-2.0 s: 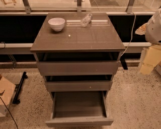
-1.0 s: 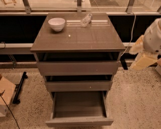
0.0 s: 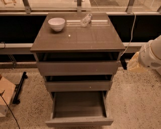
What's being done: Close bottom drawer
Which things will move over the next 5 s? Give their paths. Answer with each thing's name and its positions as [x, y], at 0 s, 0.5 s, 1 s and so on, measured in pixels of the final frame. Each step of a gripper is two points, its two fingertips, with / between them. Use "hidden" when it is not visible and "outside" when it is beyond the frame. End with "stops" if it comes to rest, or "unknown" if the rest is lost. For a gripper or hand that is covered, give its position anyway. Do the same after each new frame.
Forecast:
robot gripper with yellow fingers: [127, 66]/[128, 69] [123, 73]/[124, 76] [117, 84]/[117, 87] [114, 90]/[114, 92] [110, 95]/[111, 98] [108, 101]/[109, 104] [106, 104]/[107, 107] [104, 106]/[105, 108] [102, 110]/[102, 112] [101, 111]/[101, 113] [101, 114]/[102, 115]

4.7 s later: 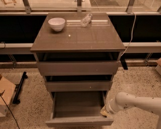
gray bottom drawer: [80, 109] [80, 109] [80, 109] [80, 109] [80, 109] [80, 108] [80, 105] [79, 103] [79, 101] [79, 99] [79, 98]
robot gripper with yellow fingers: [100, 112]/[101, 113] [101, 115]/[102, 117] [102, 117]/[103, 120] [102, 121]/[103, 123] [102, 123]/[103, 126] [102, 124]/[103, 126] [100, 121]/[102, 124] [100, 121]/[101, 123] [98, 118]/[99, 121] [96, 115]/[98, 117] [95, 109]/[96, 112]

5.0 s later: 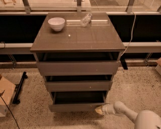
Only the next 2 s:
gray bottom drawer: [79, 98] [79, 97] [79, 96] stops
robot gripper with yellow fingers: [95, 109]/[96, 112] [95, 108]/[96, 110] [94, 106]/[95, 109] [94, 106]/[95, 108] [93, 106]/[94, 109]

